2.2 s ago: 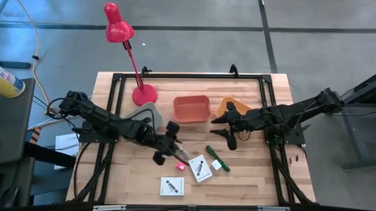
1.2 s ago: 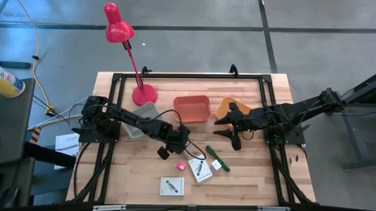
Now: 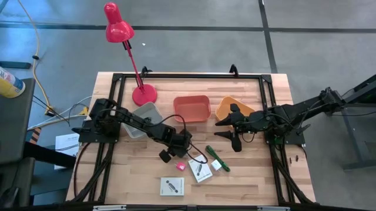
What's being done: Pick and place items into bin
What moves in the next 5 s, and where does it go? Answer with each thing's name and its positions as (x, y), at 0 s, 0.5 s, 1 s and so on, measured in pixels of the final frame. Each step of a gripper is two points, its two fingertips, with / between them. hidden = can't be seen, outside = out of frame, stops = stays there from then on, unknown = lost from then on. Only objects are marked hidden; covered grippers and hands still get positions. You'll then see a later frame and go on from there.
coiled silver-white cable: (182, 151) (182, 151) (181, 149) (175, 141) (168, 134) hidden hidden (143, 122) stops
robot's left gripper: (183, 149)/(180, 152) (182, 150)/(181, 150) (180, 149)/(180, 150) (177, 142)/(176, 143) (159, 128)/(159, 129) (148, 120)/(147, 121) (141, 120)/(141, 121) (142, 113)/(143, 119) (148, 118)/(147, 124) (156, 112)/(155, 118) (159, 109)/(158, 115)
robot's right gripper: (215, 133)/(215, 126) (215, 134)/(215, 126) (215, 134)/(215, 126) (215, 134)/(216, 127) (216, 134)/(216, 126) (216, 135)/(216, 128) (217, 137)/(217, 129) (217, 137)/(217, 130) (233, 150)/(235, 144) (237, 157)/(239, 151) (231, 175)/(233, 168)

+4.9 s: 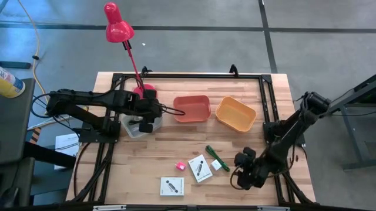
coiled green cable: (217, 158) (217, 158) (217, 157) (216, 155) (214, 151) (209, 146) (198, 141) (192, 144) (192, 144) (192, 146) (192, 148)
robot's left gripper: (159, 110)/(158, 116) (162, 110)/(161, 116) (162, 111)/(161, 117) (162, 111)/(161, 117) (163, 117)/(162, 124) (170, 129)/(169, 135) (173, 140)/(172, 146) (174, 138)/(173, 144) (175, 136)/(174, 142) (175, 136)/(174, 142) (179, 141)/(177, 147)
robot's right gripper: (233, 174)/(235, 168) (227, 173)/(230, 167) (227, 168)/(230, 162) (226, 164)/(228, 160) (226, 158)/(226, 156) (221, 152)/(222, 150) (210, 144)/(210, 142) (204, 147)/(204, 145) (204, 148)/(204, 146) (203, 149)/(203, 145) (203, 151)/(203, 147)

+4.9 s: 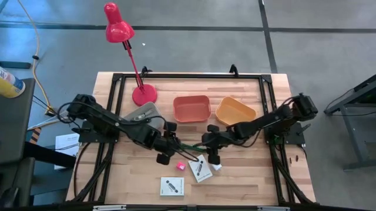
coiled green cable: (192, 148) (192, 148) (193, 148) (193, 148) (193, 148) (192, 146) (188, 139) (179, 130) (157, 118) (145, 119) (142, 119)
robot's left gripper: (178, 141)/(177, 146) (183, 141)/(181, 146) (185, 145)/(183, 150) (184, 144)/(183, 150) (184, 145)/(182, 150) (183, 147)/(183, 147) (185, 144)/(185, 144) (171, 130)/(171, 130) (149, 118)/(149, 118) (136, 120)/(136, 120) (133, 119)/(133, 121)
robot's right gripper: (202, 151)/(202, 146) (213, 154)/(213, 149) (225, 150)/(226, 144) (227, 148)/(228, 142) stops

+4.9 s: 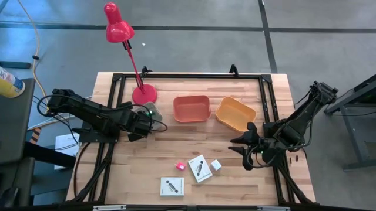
robot's left gripper: (133, 119)/(133, 121) (135, 116)/(136, 124) (171, 128)/(170, 135) (176, 152)/(172, 157) (179, 163)/(176, 168) (183, 163)/(178, 171) (184, 160)/(179, 169) (186, 162)/(181, 169) (186, 162)/(182, 170) (185, 160)/(182, 168) (185, 162)/(182, 166)
robot's right gripper: (229, 147)/(230, 142) (229, 146)/(230, 141) (233, 149)/(235, 145) (233, 156)/(234, 151) (232, 161)/(233, 156) stops

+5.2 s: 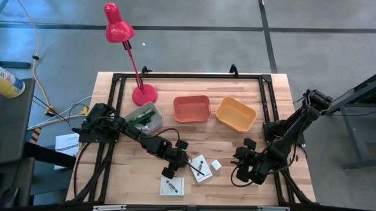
white cube charger: (216, 165) (216, 165) (216, 165) (216, 165) (216, 165) (216, 165) (216, 165) (216, 165) (216, 165) (216, 165) (210, 159)
robot's left gripper: (185, 161)/(182, 167) (185, 161)/(182, 167) (189, 159)/(186, 163) (199, 127)/(197, 133) (194, 102)/(193, 107) (193, 95)/(192, 101) (193, 100)/(192, 105) (194, 100)/(192, 108) (197, 122)/(193, 130) (193, 149)/(188, 156) (187, 157)/(181, 163)
robot's right gripper: (232, 162)/(233, 157) (232, 162)/(233, 157) (232, 162)/(233, 157) (232, 161)/(233, 157) (232, 161)/(233, 156) (230, 158)/(231, 154) (229, 159)/(230, 154) (229, 159)/(230, 154) (229, 164)/(230, 160) (221, 174)/(222, 170) (214, 164)/(216, 160)

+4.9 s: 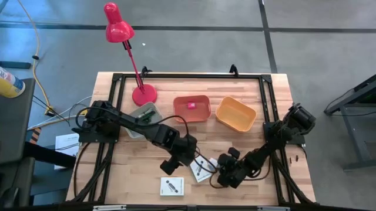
white cube charger: (213, 164) (204, 148) (202, 145) (201, 143) (201, 143) (201, 143) hidden hidden hidden hidden hidden
robot's left gripper: (189, 157)/(183, 164) (189, 145)/(184, 152) (193, 134)/(190, 141) (202, 135)/(199, 142) (204, 142)/(201, 149) (204, 140)/(201, 147) (203, 140)/(200, 147) (202, 141)/(199, 147) (200, 142)/(199, 146) (204, 141)/(203, 145) (207, 134)/(206, 137)
robot's right gripper: (216, 168)/(218, 164) (207, 150)/(209, 146) (213, 148)/(215, 144) (229, 160)/(231, 155) stops

